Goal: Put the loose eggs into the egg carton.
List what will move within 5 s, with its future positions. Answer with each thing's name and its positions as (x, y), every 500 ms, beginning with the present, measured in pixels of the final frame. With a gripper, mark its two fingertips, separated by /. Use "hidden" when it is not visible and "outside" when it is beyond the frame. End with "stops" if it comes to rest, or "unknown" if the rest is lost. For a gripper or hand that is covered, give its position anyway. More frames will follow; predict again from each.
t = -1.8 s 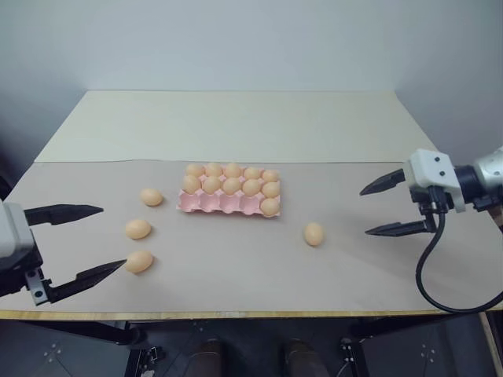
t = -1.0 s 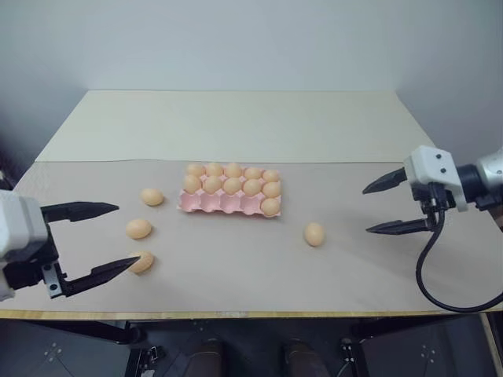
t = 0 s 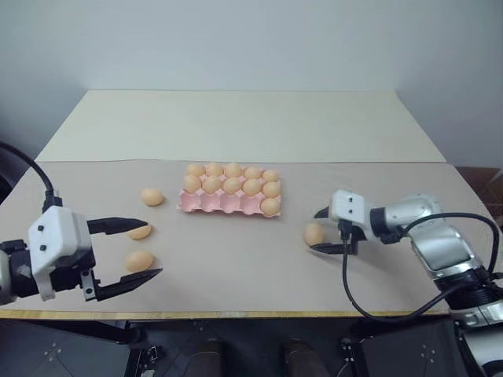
brown egg: (314, 234) (313, 234) (279, 201) (255, 193) (246, 201) (245, 203) (246, 203) (247, 203) (248, 203) stops
brown egg: (139, 262) (139, 262) (137, 263) (136, 263) (135, 264) (134, 264) (135, 263) (137, 263) (139, 264) (149, 257) (188, 222)
left gripper: (149, 224)/(163, 269) (147, 229)/(163, 274) (140, 244)/(155, 289) (135, 254)/(152, 298) (135, 254)/(152, 299) (129, 251)/(149, 294) (119, 249)/(142, 288) (122, 248)/(143, 276) (139, 250)/(154, 269) (158, 245)/(169, 256) (196, 211)/(207, 223)
right gripper: (314, 217)/(309, 247) (312, 223)/(307, 247) (279, 189)/(273, 215) (256, 176)/(248, 205) (247, 174)/(239, 206) (258, 190)/(256, 225) (278, 219)/(286, 258) (283, 222)/(291, 262) (285, 218)/(289, 258) (287, 215)/(288, 254) (294, 210)/(289, 249)

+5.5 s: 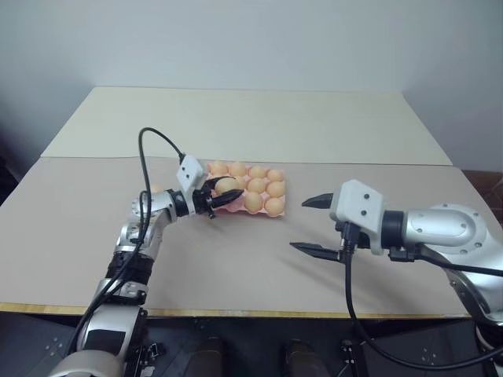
brown egg: (227, 187) (229, 193) (230, 198) stops
brown egg: hidden hidden hidden (141, 227) (140, 227) (142, 227) (147, 224) (163, 193) (197, 184) (213, 192) (212, 199)
left gripper: (234, 177)/(244, 190) (204, 194)/(217, 212) (162, 211)/(182, 235) (121, 229)/(146, 258) (126, 217)/(152, 239) (134, 212)/(158, 227) (141, 221)/(157, 229) (156, 193)/(174, 199) (191, 183)/(206, 191) (210, 180)/(225, 194) (178, 208)/(194, 229)
right gripper: (301, 205)/(289, 243) (299, 207)/(290, 247) (296, 210)/(292, 252) (293, 213)/(293, 256) (292, 218)/(292, 260) (295, 219)/(294, 261) (299, 217)/(295, 258) (299, 214)/(293, 254) (304, 214)/(296, 255) (308, 216)/(298, 257) (308, 211)/(299, 252)

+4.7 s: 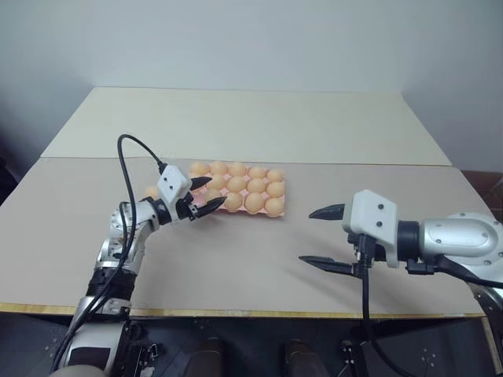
brown egg: (156, 195) (155, 196) (156, 195) (156, 195) (156, 195) (163, 194) (175, 193) (186, 192) (192, 197) stops
left gripper: (212, 178)/(227, 197) (156, 227)/(171, 251) (122, 224)/(143, 247) (118, 176)/(151, 190) (139, 184)/(170, 192) (156, 184)/(183, 194) (171, 178)/(194, 193) (185, 172)/(204, 192) (186, 172)/(208, 198) (169, 204)/(192, 238) (138, 229)/(163, 267)
right gripper: (308, 217)/(298, 257) (307, 207)/(299, 249) (299, 203)/(292, 244) (299, 205)/(292, 247) (305, 206)/(296, 247) (306, 207)/(297, 248) (308, 208)/(298, 248) (309, 209)/(298, 249) (311, 208)/(299, 247) (317, 207)/(308, 246) (332, 200)/(330, 240)

